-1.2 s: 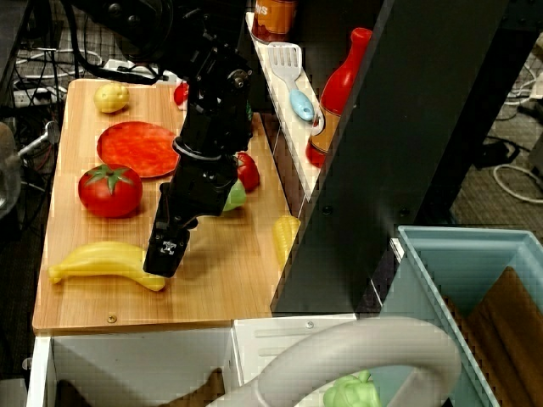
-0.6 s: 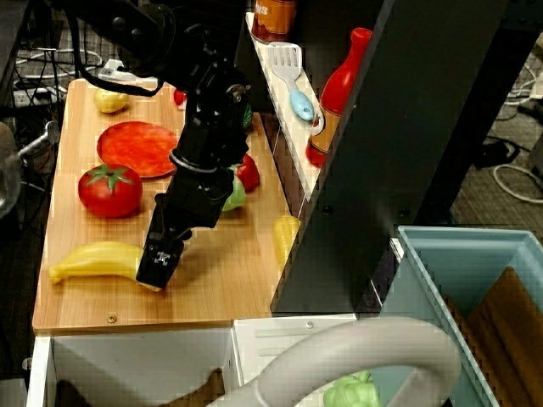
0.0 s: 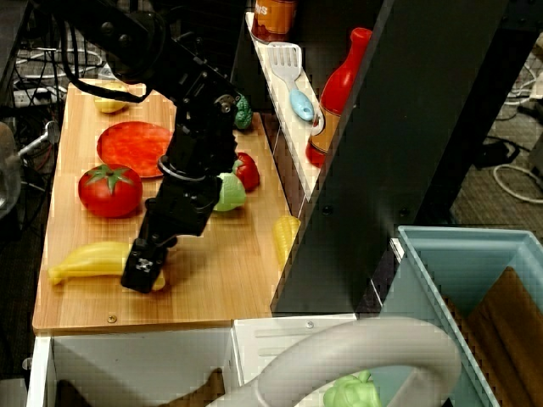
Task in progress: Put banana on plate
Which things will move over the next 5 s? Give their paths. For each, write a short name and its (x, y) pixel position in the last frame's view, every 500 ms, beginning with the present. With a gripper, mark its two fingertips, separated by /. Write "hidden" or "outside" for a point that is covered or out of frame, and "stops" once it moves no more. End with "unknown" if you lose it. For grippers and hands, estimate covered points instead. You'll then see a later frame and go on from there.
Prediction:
yellow toy banana: (109, 262) (109, 260) (113, 248) (122, 207) (119, 151) (117, 133) (143, 129) (162, 105) (157, 88) (134, 103) (122, 120)
black robot gripper: (136, 288)/(163, 242) (122, 281)/(144, 246) (120, 265)/(137, 237) (132, 222)/(144, 198) (129, 160)/(140, 140) (126, 144)/(136, 124) (152, 141)/(158, 120) (171, 116)/(176, 97) (167, 98)/(172, 80) (143, 113)/(149, 95) (131, 131)/(137, 111)

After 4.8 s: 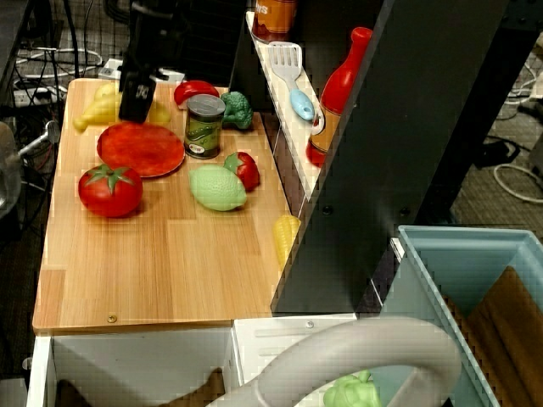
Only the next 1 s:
yellow toy banana: (123, 111) (123, 133) (125, 147)
black robot gripper: (132, 120)/(139, 103) (130, 134)/(137, 109) (129, 138)/(137, 106)

